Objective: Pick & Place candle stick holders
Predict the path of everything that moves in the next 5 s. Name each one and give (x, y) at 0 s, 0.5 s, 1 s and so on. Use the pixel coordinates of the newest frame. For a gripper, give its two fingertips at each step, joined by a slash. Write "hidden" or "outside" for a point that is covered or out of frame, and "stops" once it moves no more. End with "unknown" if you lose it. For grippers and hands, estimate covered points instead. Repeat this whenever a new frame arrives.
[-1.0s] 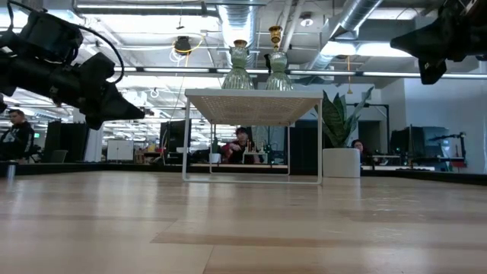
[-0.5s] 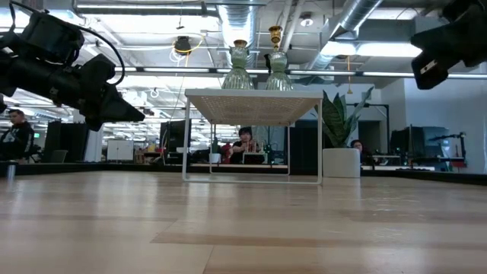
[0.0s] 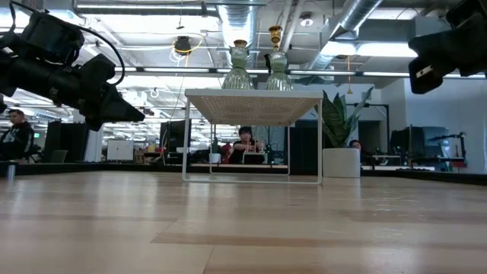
robot's left gripper: (143, 121)/(143, 121) (143, 120)/(143, 120) (148, 106)/(148, 105) (149, 105)/(149, 105) (148, 104)/(148, 103) (139, 88)/(139, 87) (135, 48)/(134, 47) (118, 17)/(117, 16) (112, 70)/(111, 69) (113, 81)/(112, 80) (113, 81)/(112, 81)

